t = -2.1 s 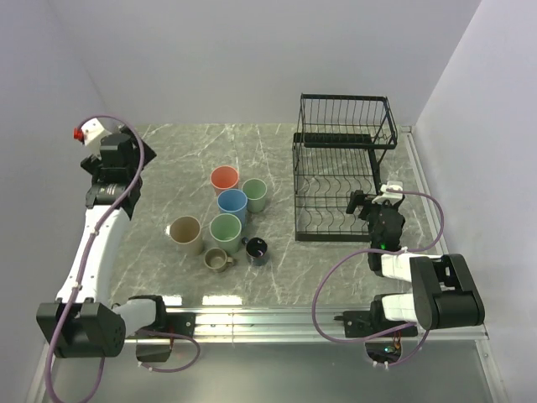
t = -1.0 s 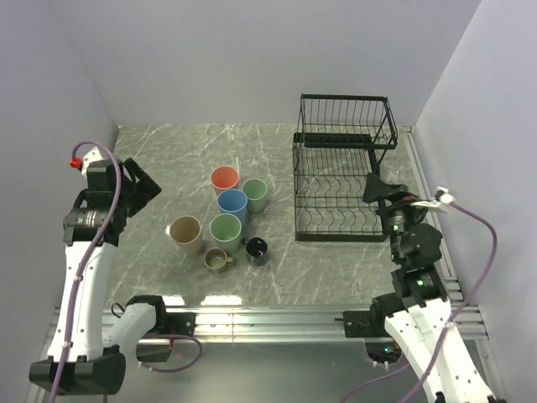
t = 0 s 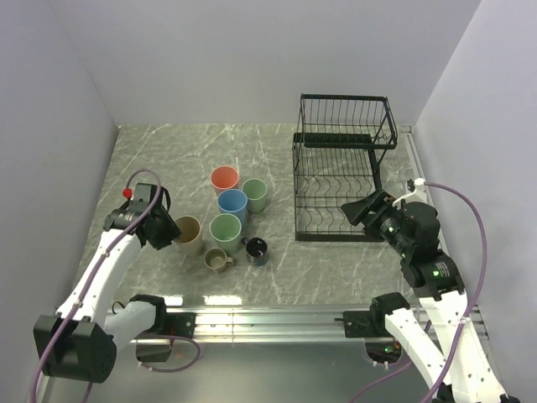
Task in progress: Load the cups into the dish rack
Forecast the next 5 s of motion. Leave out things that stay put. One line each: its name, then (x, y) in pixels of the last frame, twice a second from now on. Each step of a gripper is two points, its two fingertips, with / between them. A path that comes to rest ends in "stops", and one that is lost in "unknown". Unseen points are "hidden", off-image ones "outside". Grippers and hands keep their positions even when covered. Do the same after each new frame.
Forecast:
beige cup: (189, 235) (178, 223) (215, 175) (249, 143) (257, 142) (265, 141) (293, 115) (332, 94) (337, 109) (322, 116) (318, 116)
robot's left gripper: (170, 243)/(178, 237) (162, 229)/(163, 229) (176, 147)/(176, 147) (238, 150)/(238, 150) (251, 150)/(251, 150) (255, 147)/(255, 147) (240, 154)/(250, 140) (187, 188)/(205, 173) (173, 219)/(193, 203) (164, 231)/(185, 214) (165, 232)/(186, 216)
robot's right gripper: (343, 205)/(359, 215) (330, 206)/(349, 216) (315, 171)/(323, 184) (290, 134)/(285, 152) (290, 120)/(282, 138) (286, 120)/(281, 134) (300, 100)/(297, 116) (348, 51)/(362, 67) (325, 100)/(345, 108) (315, 100)/(339, 106) (307, 100)/(336, 106)

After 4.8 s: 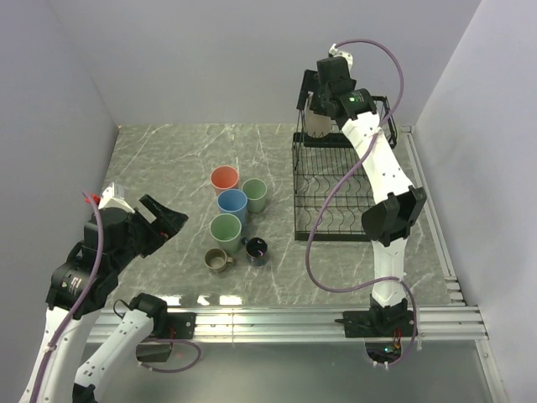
tall green cup: (227, 233) (227, 233) (227, 233) (218, 222) (210, 211) (206, 196) (221, 188) (232, 182) (236, 180) (239, 169) (333, 97)
robot's left gripper: (164, 233)/(185, 216) (168, 229)/(190, 214) (183, 243)/(206, 231) (193, 233)/(213, 225) (211, 233)/(212, 233) (190, 199)/(191, 199) (209, 186)/(210, 186) (219, 180)/(219, 180) (227, 183)/(227, 182) (232, 184)/(231, 174) (194, 206)/(209, 191)
robot's right gripper: (305, 103)/(333, 109) (325, 82)/(356, 90) (333, 125)/(363, 137) (349, 163)/(379, 176) (351, 171)/(381, 183) (334, 167)/(360, 177) (287, 172)/(298, 183) (264, 166)/(270, 177) (247, 168)/(252, 179) (245, 157)/(250, 167) (342, 87)/(356, 101)

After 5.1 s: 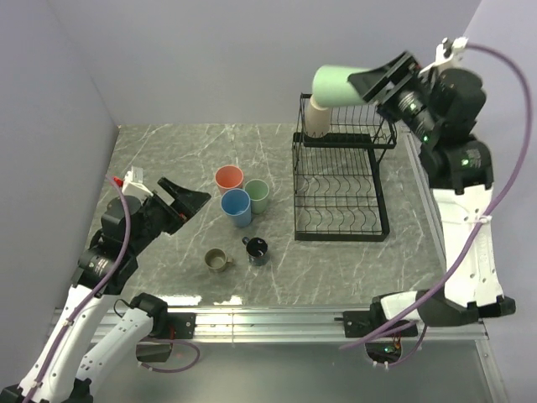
tall green cup: (348, 86) (369, 97) (359, 113) (350, 117) (349, 117) (356, 115) stops
blue cup: (237, 207) (237, 207) (237, 207) (237, 207) (237, 207) (237, 207) (237, 207) (235, 209) (236, 207) (243, 187) (255, 188)
robot's left gripper: (191, 210)/(208, 195) (181, 221)/(200, 205) (177, 224)/(197, 209) (177, 225)/(198, 211) (177, 225)/(199, 212) (179, 226)/(200, 213) (191, 222)/(213, 211) (209, 219)/(226, 211) (221, 218)/(221, 217) (231, 189)/(232, 188) (244, 195)/(244, 195)
robot's right gripper: (351, 78)/(367, 92) (369, 83)/(391, 95) (356, 99)/(377, 109) (347, 104)/(368, 114) (339, 104)/(365, 116) (359, 83)/(388, 98) (369, 133)/(398, 150) (372, 168)/(400, 185) (372, 171)/(401, 187) (296, 196)/(312, 205) (260, 182)/(266, 193)

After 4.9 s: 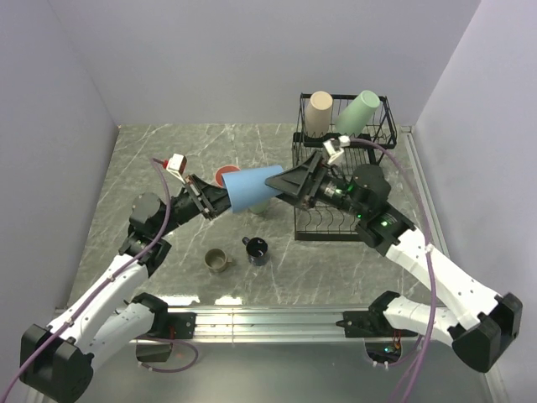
blue cup: (254, 187) (257, 194) (259, 177) (270, 165) (304, 181) (315, 191) (316, 192) (312, 194) stops
robot's left gripper: (243, 194)/(243, 194) (247, 198)/(247, 198) (249, 182)/(249, 181) (260, 175)/(260, 175) (223, 215)/(240, 204) (201, 239)/(221, 227) (195, 242)/(216, 230) (191, 248)/(211, 236) (191, 249)/(211, 236) (189, 248)/(209, 236) (186, 237)/(213, 225)
robot's right gripper: (267, 180)/(273, 191) (259, 172)/(263, 186) (260, 152)/(264, 169) (268, 144)/(272, 161) (303, 160)/(317, 173) (320, 170)/(344, 182) (319, 168)/(341, 178) (315, 179)/(334, 190) (301, 179)/(324, 189) (303, 176)/(329, 185) (314, 164)/(341, 173)

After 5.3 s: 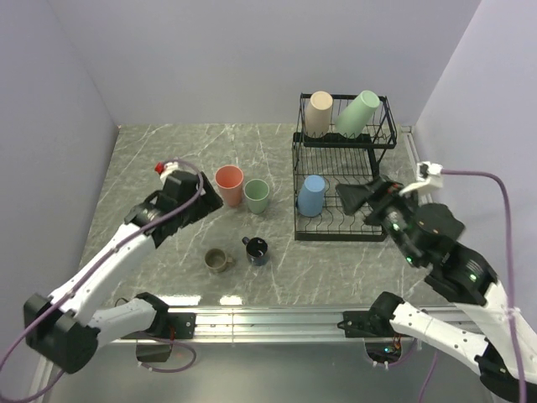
coral cup: (230, 185) (230, 186) (222, 180) (217, 154) (234, 152) (251, 162) (262, 166) (283, 163) (333, 170) (356, 175) (349, 182)
robot's left gripper: (196, 214)/(220, 201) (213, 185)/(232, 176) (215, 189)/(215, 189) (188, 158)/(188, 158) (226, 160)/(225, 160) (237, 167)/(237, 167) (249, 171)/(249, 171) (246, 179)/(248, 168) (218, 204)/(228, 195) (207, 225)/(219, 216) (190, 244)/(205, 234)
robot's right gripper: (336, 183)/(362, 190) (358, 208)/(380, 215) (363, 210)/(385, 218) (308, 189)/(326, 197) (281, 159)/(287, 175) (280, 153)/(283, 171) (280, 151)/(282, 165) (291, 151)/(295, 164) (359, 146)/(376, 159) (364, 152)/(383, 165) (357, 173)/(371, 188)

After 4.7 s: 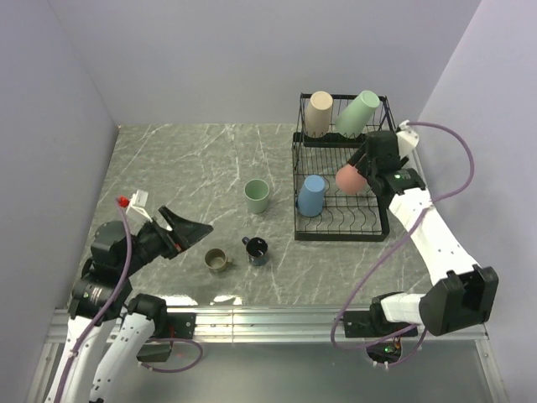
coral cup: (354, 176) (345, 186) (344, 179) (353, 177) (353, 178) (353, 178) (353, 178) (353, 178) (354, 177) (358, 174) (367, 169)
robot's left gripper: (197, 235)/(210, 226) (185, 249)/(200, 238) (183, 255)/(198, 244) (185, 256)/(199, 244) (187, 257)/(202, 246) (186, 263)/(200, 253) (185, 268)/(200, 256) (186, 271)/(201, 259) (188, 276)/(203, 264) (190, 273)/(205, 262) (192, 267)/(206, 256)
robot's right gripper: (359, 158)/(376, 172) (352, 172)/(365, 187) (343, 162)/(359, 181) (346, 155)/(363, 177) (366, 172)/(379, 195) (363, 167)/(373, 190) (365, 169)/(373, 193) (364, 169)/(370, 192) (366, 170)/(368, 184) (368, 169)/(372, 183) (384, 156)/(394, 171)

